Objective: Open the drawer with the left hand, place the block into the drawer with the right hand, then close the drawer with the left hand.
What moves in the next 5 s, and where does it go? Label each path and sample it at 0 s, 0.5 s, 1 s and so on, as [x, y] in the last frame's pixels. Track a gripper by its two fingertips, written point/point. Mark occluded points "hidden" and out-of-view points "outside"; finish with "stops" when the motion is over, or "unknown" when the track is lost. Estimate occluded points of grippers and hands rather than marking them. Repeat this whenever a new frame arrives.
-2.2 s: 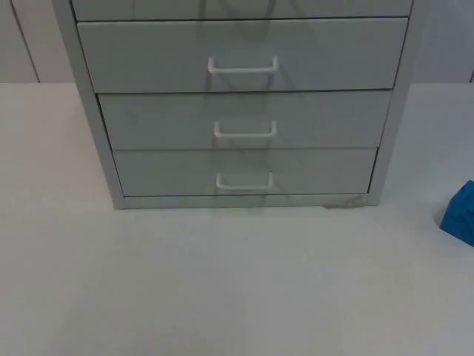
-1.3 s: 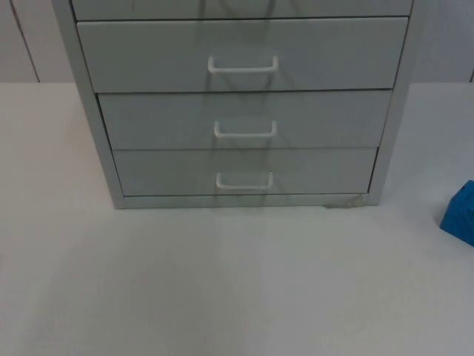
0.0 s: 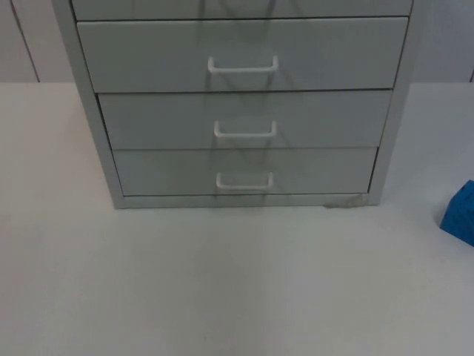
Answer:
grey drawer with white handle: [245, 172] [245, 172] [245, 172] [245, 172] [245, 172] [245, 172] [245, 172] [242, 209] [241, 230] [241, 234] [241, 234]
robot's left gripper: outside [129, 99]/[156, 119] [224, 158]/[235, 221] [252, 222]/[246, 258] [246, 193]/[244, 227] [239, 182]/[241, 214] [239, 195]/[239, 199] [232, 269]/[232, 273] [231, 325]/[230, 330] [226, 319]/outside [218, 255]/[229, 317]

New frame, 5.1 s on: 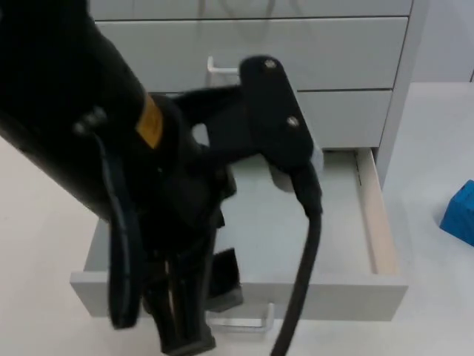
robot's left gripper: [214, 242]/[226, 305] [96, 175]/[128, 214] outside outside outside outside outside outside outside outside outside
robot's right gripper: outside outside outside outside outside outside outside [466, 241]/outside outside outside [361, 180]/[401, 166]

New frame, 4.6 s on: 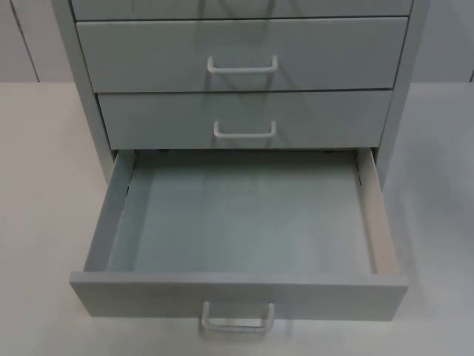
blue block: hidden [306, 187] hidden hidden hidden [297, 240] stops
robot's right gripper: outside [325, 200]/[364, 184] [282, 237]/[318, 225] [274, 247]/[318, 233] [321, 181]/[373, 164] [360, 215]/[413, 193] outside outside outside outside outside

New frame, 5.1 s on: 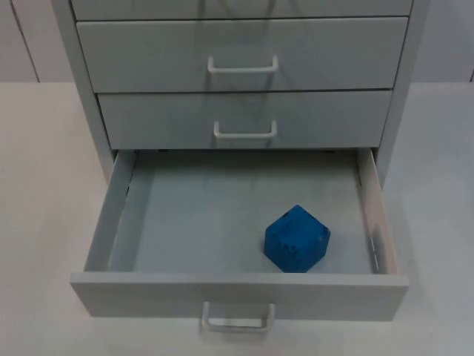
grey drawer with white handle: [241, 234] [241, 234] [241, 234] [241, 234] [241, 234] [241, 232] [242, 219] [242, 211] [242, 207] [244, 187] [244, 179]
robot's left gripper: outside [148, 122]/[148, 122] [206, 226]/[206, 226] [217, 286]/[217, 286] [228, 311]/[228, 311] [233, 298]/[233, 298] [239, 239]/[239, 239] [237, 229]/[237, 229] [238, 229]/[238, 229] [217, 176]/[217, 176] [207, 157]/[207, 157]

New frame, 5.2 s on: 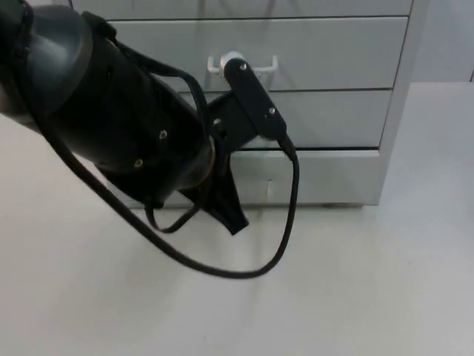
robot's left gripper: [205, 165]/[205, 165] [200, 179]/[200, 179] [201, 184]/[201, 184] [200, 214]/[200, 214] [112, 131]/[112, 131] outside stops

